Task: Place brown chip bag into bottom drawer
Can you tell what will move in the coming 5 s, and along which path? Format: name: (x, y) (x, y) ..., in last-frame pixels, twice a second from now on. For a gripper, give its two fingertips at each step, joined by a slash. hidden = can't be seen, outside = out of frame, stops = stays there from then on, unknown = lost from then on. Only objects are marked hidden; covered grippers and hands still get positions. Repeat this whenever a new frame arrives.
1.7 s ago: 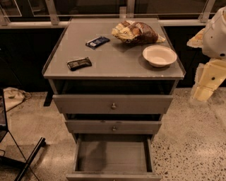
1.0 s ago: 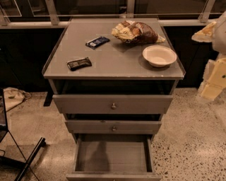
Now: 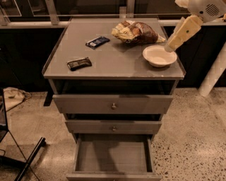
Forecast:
robot gripper: (168, 49)/(176, 2) (158, 45)/(168, 3) (152, 44)/(167, 6) (145, 43)/(166, 10) (133, 35)/(153, 9) (134, 37)/(154, 11) (132, 38)/(151, 15) (128, 39)/(147, 17) (123, 39)/(141, 17) (121, 40)/(138, 19) (119, 44)/(135, 22)

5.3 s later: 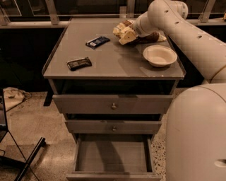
brown chip bag: (138, 32) (137, 33) (135, 33) (135, 33) (131, 32) (130, 23) (133, 22) (137, 29) (135, 28) (131, 27) (124, 28)
white bowl: (160, 56) (160, 56) (160, 56) (160, 56) (160, 56) (160, 56) (168, 62) (168, 61) (166, 61) stops
robot gripper: (121, 42)/(134, 23) (124, 39)/(132, 27) (127, 35)/(130, 30) (127, 34)/(130, 30) (126, 31)/(129, 27) (131, 17)/(134, 11) (138, 10)/(141, 4) (145, 18)/(148, 11) (142, 17)/(145, 10) (136, 15)/(140, 8) (129, 12)/(132, 5)

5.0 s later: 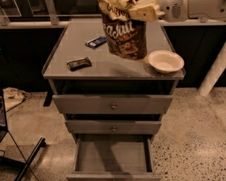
brown chip bag: (124, 28) (117, 33) (109, 38) (108, 45) (106, 52) (112, 76) (124, 100) (135, 109) (137, 114) (138, 121) (139, 131)
robot gripper: (129, 12)/(132, 5) (124, 18)/(128, 10) (118, 27)/(123, 18) (117, 36)/(122, 28) (115, 45)/(121, 38) (122, 74)/(128, 67) (133, 100)/(140, 95) (143, 108)/(149, 104) (144, 113)/(151, 109) (145, 119)/(151, 116) (145, 129)/(150, 126)

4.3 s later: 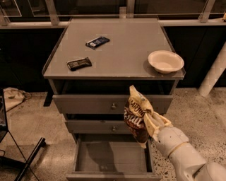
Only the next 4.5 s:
brown chip bag: (138, 117) (139, 127) (139, 138) (139, 146) (138, 151) (135, 149) (132, 146) (132, 150) (132, 151) (127, 153)
robot gripper: (145, 116)/(151, 112) (145, 126)/(150, 122) (145, 136)/(149, 133) (144, 143)/(148, 141) (142, 146)/(146, 144) (138, 145)/(142, 142) (134, 143)/(138, 141) (134, 146)/(138, 144) (133, 147)/(137, 145) (128, 146)/(141, 144)

